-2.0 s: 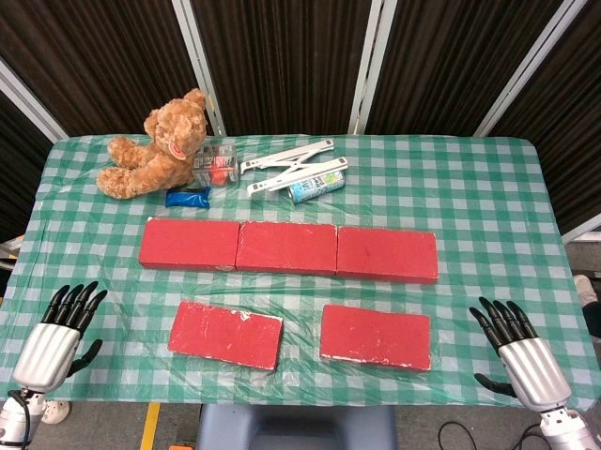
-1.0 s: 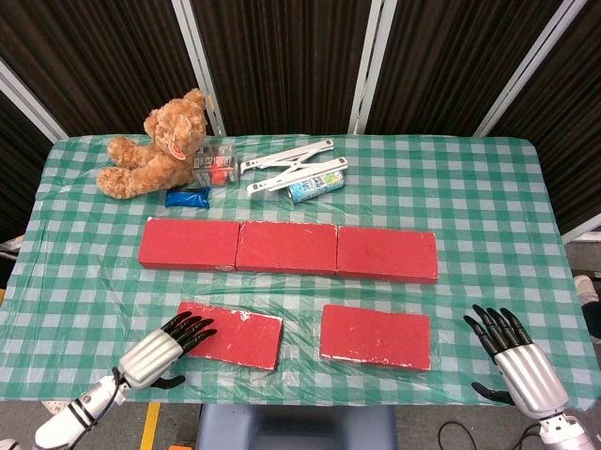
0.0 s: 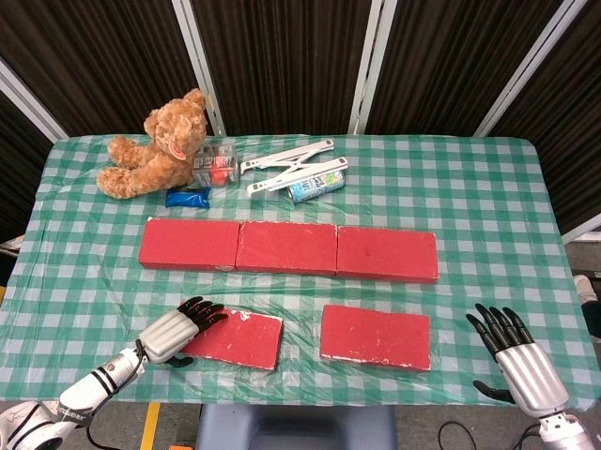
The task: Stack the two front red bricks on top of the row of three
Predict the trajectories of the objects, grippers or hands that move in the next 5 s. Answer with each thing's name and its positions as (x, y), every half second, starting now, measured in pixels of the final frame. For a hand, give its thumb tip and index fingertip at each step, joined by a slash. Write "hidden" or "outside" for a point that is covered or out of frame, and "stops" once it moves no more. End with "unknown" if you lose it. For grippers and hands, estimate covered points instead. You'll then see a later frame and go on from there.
red brick with chipped edges: (225, 336) (227, 337) (229, 334) (228, 332) (216, 321) (213, 272) (233, 238) (244, 233) (248, 236) stops
left robot hand: (193, 359)/(228, 316) (193, 355)/(230, 311) (194, 353)/(231, 307) (194, 352)/(229, 305) (181, 345)/(214, 296) (183, 300)/(209, 248) (205, 266)/(227, 215) (217, 260)/(238, 211) (221, 262)/(243, 213) stops
right robot hand: (473, 382)/(467, 315) (474, 381)/(467, 313) (473, 381)/(467, 313) (474, 381)/(467, 314) (473, 381)/(465, 313) (473, 375)/(467, 308) (475, 368)/(471, 302) (478, 365)/(475, 300) stops

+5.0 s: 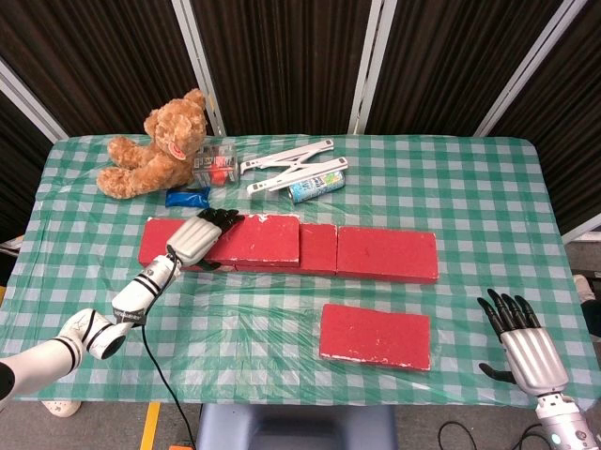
red brick with chipped edges: (376, 337) (376, 337) (376, 337) (376, 337) (376, 337) (376, 337) (376, 337) (376, 337) (376, 330) (378, 291) (376, 226)
left robot hand: (221, 265)/(244, 217) (216, 264)/(239, 217) (214, 265)/(238, 217) (213, 265)/(238, 217) (213, 265)/(236, 219) (210, 267)/(235, 220) (136, 313)/(147, 262) (114, 324)/(119, 271) (111, 323)/(116, 270) stops
right robot hand: (480, 365)/(478, 298) (480, 365)/(478, 299) (479, 366)/(477, 300) (479, 366)/(477, 299) (479, 365)/(477, 299) (475, 365)/(473, 299) (416, 378)/(407, 312) (384, 371)/(373, 308) (378, 359)/(368, 301) (379, 321)/(373, 260) (379, 254)/(367, 197)

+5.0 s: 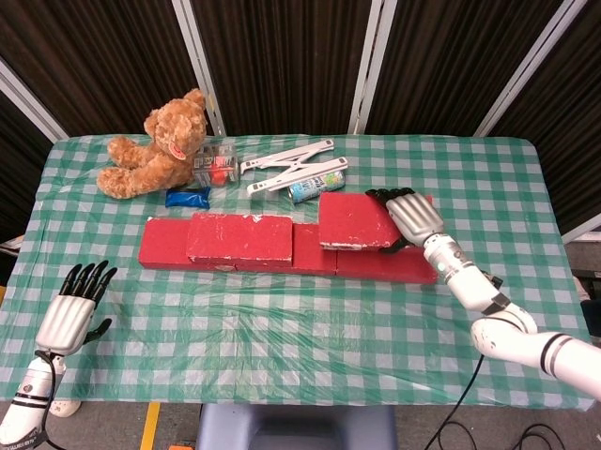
red brick with chipped edges: (376, 222) (365, 229) (352, 240) (346, 240) (343, 242) (347, 244) stops
right robot hand: (379, 249)/(366, 193) (368, 255)/(356, 201) (357, 265)/(343, 212) (351, 266)/(338, 212) (347, 268)/(335, 214) (351, 270)/(339, 216) (350, 272)/(339, 216) (351, 271)/(340, 213) (408, 266)/(409, 210) (426, 280)/(432, 240) (396, 281)/(400, 238)

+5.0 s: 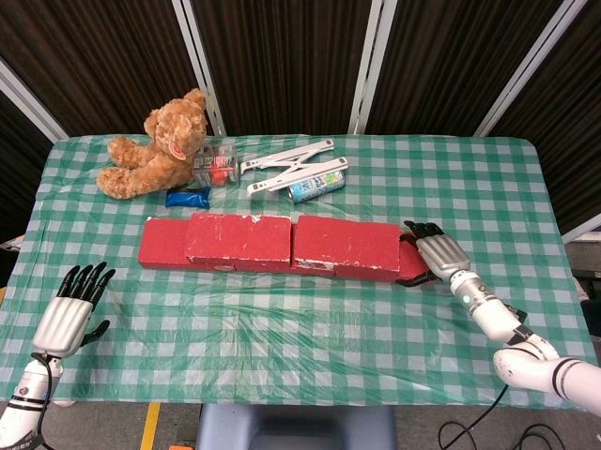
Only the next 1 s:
right robot hand: (396, 281)/(400, 238) (398, 282)/(400, 236) (430, 305)/(437, 248)

